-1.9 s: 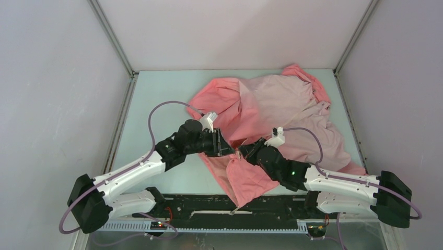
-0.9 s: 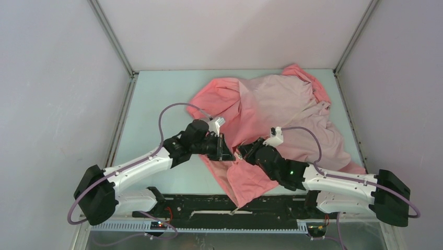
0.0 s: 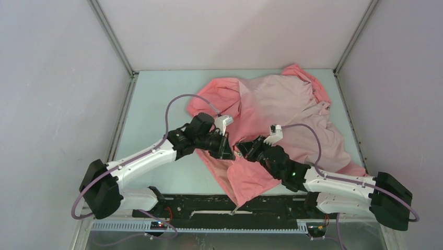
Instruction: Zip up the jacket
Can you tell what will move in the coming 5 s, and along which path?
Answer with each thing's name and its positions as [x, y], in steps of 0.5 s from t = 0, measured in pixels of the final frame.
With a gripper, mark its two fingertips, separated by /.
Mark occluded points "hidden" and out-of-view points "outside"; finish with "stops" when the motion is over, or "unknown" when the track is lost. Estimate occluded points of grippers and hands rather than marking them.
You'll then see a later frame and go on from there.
small zipper slider: [238, 154] [237, 154] [237, 155] [237, 156] [236, 157] [236, 163] [237, 167] [237, 168] [237, 169] [237, 168] [232, 167]
robot's left gripper: [235, 158]/[235, 158] [235, 159]/[235, 159] [234, 160]/[234, 160] [234, 166]/[234, 166] [233, 166]/[233, 166] [230, 167]/[230, 167] [215, 163]/[228, 167] [227, 170]/[230, 167] [231, 174]/[235, 166] [233, 172]/[235, 167] [228, 168]/[229, 166]
robot's right gripper: [237, 143]/[237, 143] [235, 143]/[235, 143] [234, 146]/[234, 146] [234, 150]/[234, 150] [233, 150]/[233, 150] [233, 153]/[235, 155] [237, 161]/[248, 164] [243, 166]/[251, 162] [244, 162]/[251, 154] [244, 173]/[247, 161] [242, 175]/[243, 169]

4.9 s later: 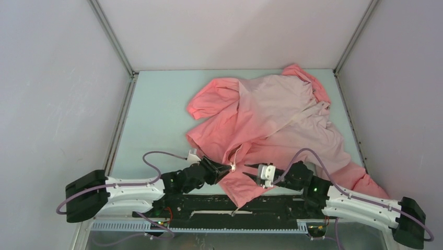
small zipper slider: [233, 167] [226, 165] stops
robot's left gripper: [229, 169]/[230, 167] [222, 166]/[222, 166] stops
robot's right gripper: [242, 172]/[244, 166] [234, 180]/[235, 172] [224, 176]/[225, 167] [222, 172]/[223, 165] [223, 170]/[225, 164] [225, 168]/[226, 164] [226, 167]/[227, 165] [227, 167]/[228, 164] [227, 167]/[227, 165] [225, 166]/[225, 166] [223, 166]/[223, 166]

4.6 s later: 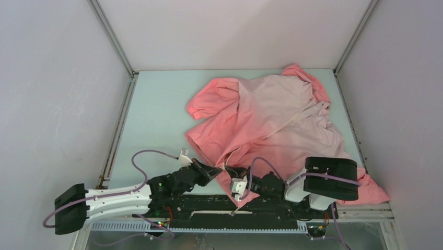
small zipper slider: [224, 167] [224, 166] [223, 166] [222, 165] [222, 165] [222, 164] [222, 162] [240, 148] [274, 133] [289, 123] [285, 123]
robot's left gripper: [221, 169]/[221, 169] [218, 166]/[219, 164] [216, 169]/[219, 164] [218, 167]/[219, 163] [219, 166]/[220, 163] [219, 163]/[219, 163] [216, 166]/[216, 166] [206, 161]/[206, 161] [203, 159]/[203, 159] [200, 167]/[200, 167] [195, 168]/[206, 168]
robot's right gripper: [225, 167]/[225, 167] [223, 166]/[223, 166] [223, 166]/[223, 166] [223, 166]/[223, 166] [223, 166]/[223, 166] [222, 163]/[222, 163] [221, 156]/[221, 156] [240, 144]/[240, 144] [291, 124]/[291, 124] [325, 98]/[325, 98] [277, 107]/[288, 109]

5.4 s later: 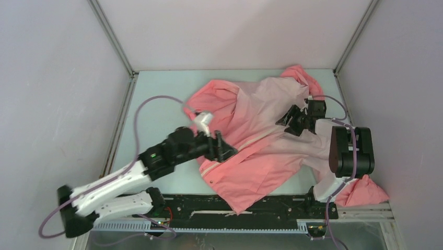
small zipper slider: [284, 124] [284, 124] [285, 126] [285, 126] [285, 126] [285, 126] [285, 126] [291, 122] [300, 114] [309, 108] [313, 104]
robot's left gripper: [227, 146]/[237, 150] [245, 151]/[255, 154] [241, 152]/[251, 155] [242, 151]/[252, 154] [243, 151]/[253, 154] [243, 152]/[253, 154] [241, 143]/[254, 147] [229, 150]/[241, 155] [235, 152]/[235, 152] [237, 152]/[237, 152] [227, 149]/[241, 154]
robot's right gripper: [277, 123]/[285, 130] [283, 113]/[290, 119] [281, 117]/[288, 123] [282, 117]/[288, 123] [282, 119]/[286, 123] [283, 120]/[285, 123] [284, 123]/[284, 123] [282, 122]/[282, 122] [300, 107]/[300, 107] [322, 97]/[322, 97] [320, 84]/[338, 87]

